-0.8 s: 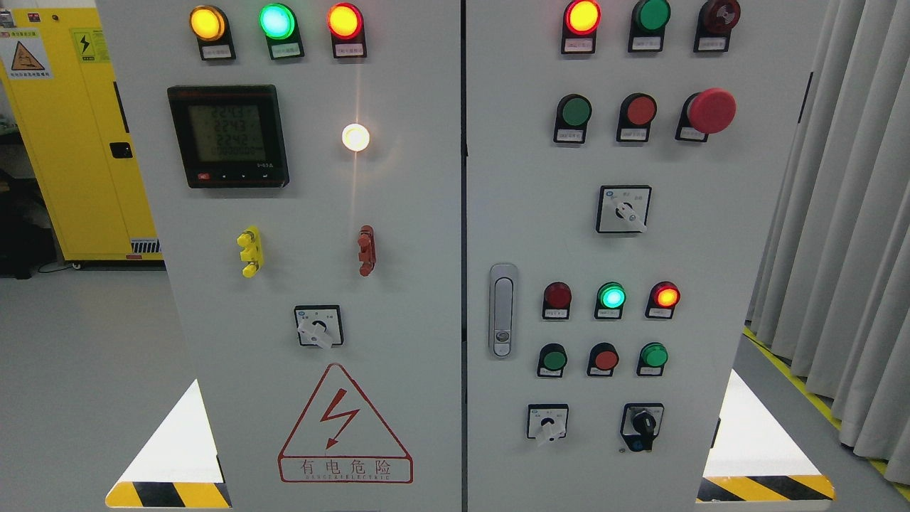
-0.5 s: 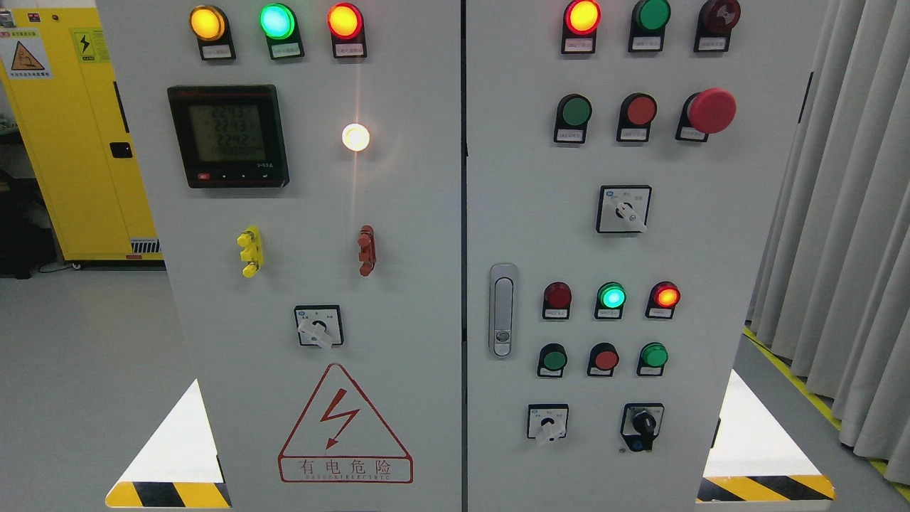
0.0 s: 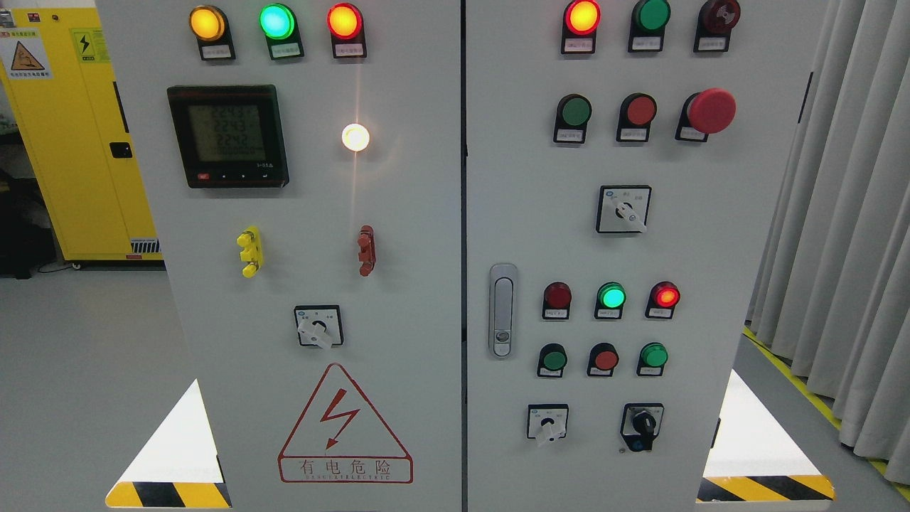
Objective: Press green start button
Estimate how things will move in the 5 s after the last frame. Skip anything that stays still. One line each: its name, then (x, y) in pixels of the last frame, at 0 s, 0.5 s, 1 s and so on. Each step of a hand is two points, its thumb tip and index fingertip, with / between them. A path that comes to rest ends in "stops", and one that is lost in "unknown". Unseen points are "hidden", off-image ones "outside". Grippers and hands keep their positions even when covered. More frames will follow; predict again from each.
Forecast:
five-fingered robot hand: outside outside outside outside outside outside (566, 511)/(572, 421) (562, 494)/(569, 401) (558, 475)/(567, 382) (557, 464)/(566, 374) (555, 454)/(566, 366)

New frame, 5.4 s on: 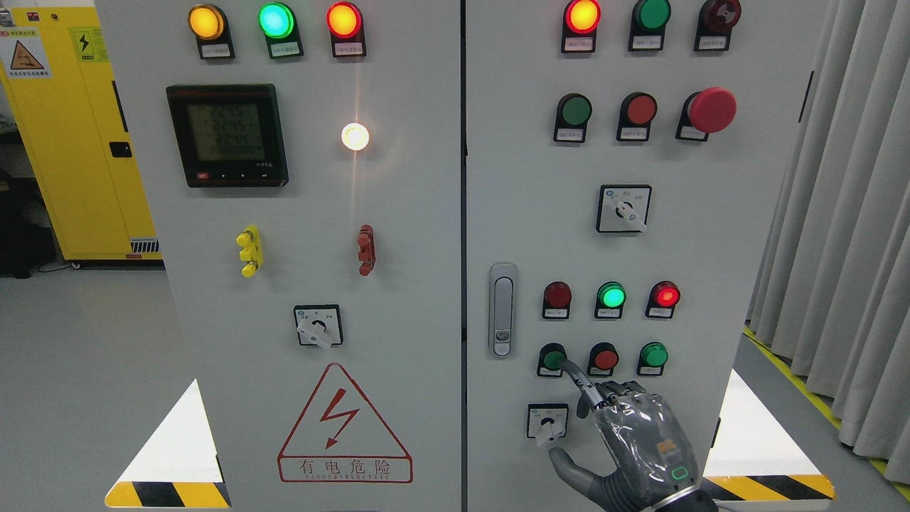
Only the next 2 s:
five-fingered robot hand: (553, 451)/(564, 364) (549, 448)/(560, 361) (547, 453)/(560, 365) (550, 479)/(566, 384) (546, 511)/(559, 410)

